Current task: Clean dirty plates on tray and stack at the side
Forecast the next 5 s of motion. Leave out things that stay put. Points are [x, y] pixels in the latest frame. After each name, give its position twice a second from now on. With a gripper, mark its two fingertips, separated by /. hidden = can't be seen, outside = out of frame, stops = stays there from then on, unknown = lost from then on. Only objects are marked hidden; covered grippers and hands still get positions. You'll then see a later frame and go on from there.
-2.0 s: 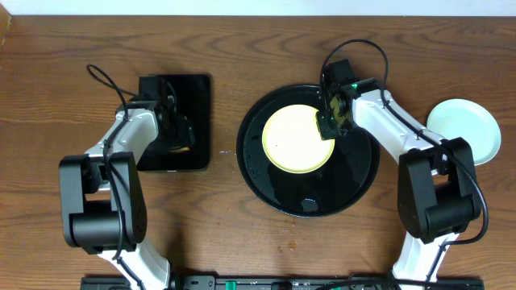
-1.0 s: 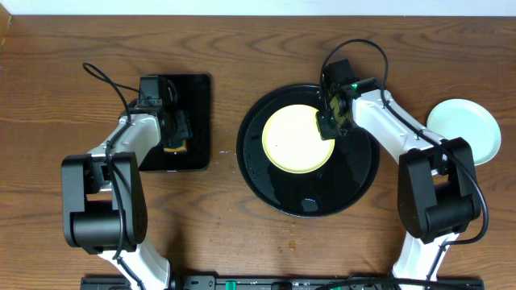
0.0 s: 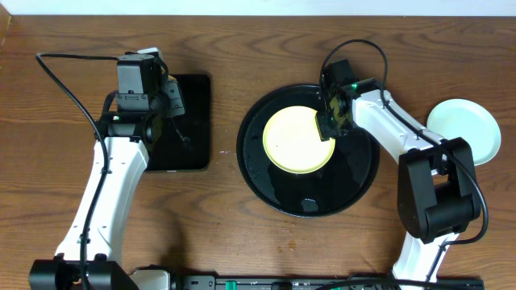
green and yellow sponge: [170, 97] [187, 99] [231, 109] [275, 120] [285, 118] [287, 122] [292, 129] stops
robot's left gripper: [164, 90]/[166, 90] [174, 89]/[176, 89] [242, 92]/[244, 92] [281, 115]/[283, 115] [283, 111]/[285, 112] [285, 112]/[287, 112] [294, 125]/[296, 125] [289, 131]/[291, 131] stops
robot's right gripper: [323, 133]/[341, 129] [323, 133]/[341, 129] [325, 132]/[340, 129] [325, 132]/[340, 129] [325, 132]/[339, 129] [324, 134]/[338, 131] [323, 134]/[337, 131] [323, 134]/[337, 131] [323, 134]/[338, 131] [326, 133]/[332, 132] [328, 132]/[328, 132]

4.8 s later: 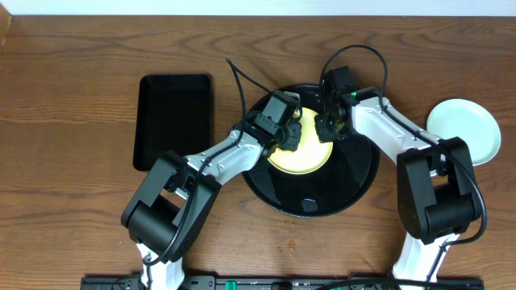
yellow plate: [298, 140] [297, 140] [297, 135] [293, 128] [293, 119] [293, 109] [298, 106] [303, 110] [319, 104] [371, 96] [418, 114]
green and yellow sponge: [289, 131] [289, 131] [285, 124] [263, 107] [231, 110] [196, 119] [181, 122] stops
robot's left gripper: [290, 128]/[292, 129] [289, 129]/[291, 130] [291, 124]/[292, 124] [270, 106]/[272, 106] [183, 100]/[185, 100] [181, 120]/[183, 119] [177, 117]/[179, 117] [176, 117]/[179, 116] [163, 119]/[192, 113] stops
robot's right gripper: [329, 133]/[329, 133] [327, 130]/[327, 130] [332, 119]/[332, 119] [326, 111]/[326, 111] [323, 82]/[323, 82] [316, 79]/[316, 79] [318, 89]/[318, 89] [319, 97]/[319, 97] [335, 93]/[335, 93] [438, 85]/[438, 85] outside

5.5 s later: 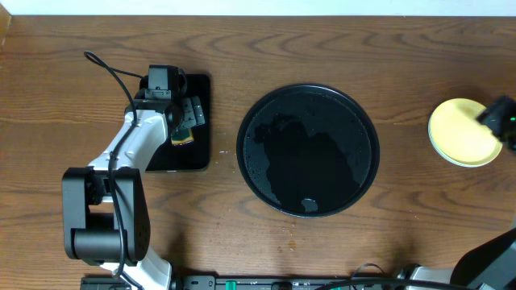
robot's right gripper: [484, 111]/[508, 131] [405, 104]/[439, 118] [402, 104]/[436, 118] [403, 103]/[438, 116] [401, 102]/[448, 102] [401, 182]/[466, 155] [379, 161]/[440, 141] [366, 164]/[416, 151] [360, 172]/[404, 159] stops

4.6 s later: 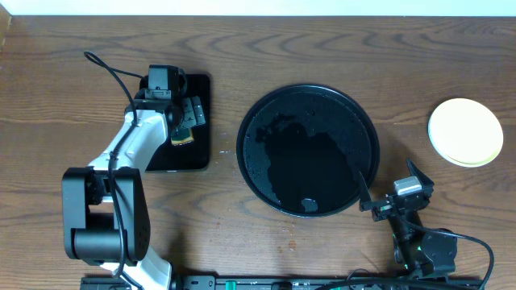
robot's left gripper: [160, 120]/[194, 113] [161, 119]/[196, 113] [121, 85]/[171, 77] [63, 168]/[124, 164] [96, 165]/[144, 159] [121, 155]/[161, 150] [135, 170]/[171, 160] stops

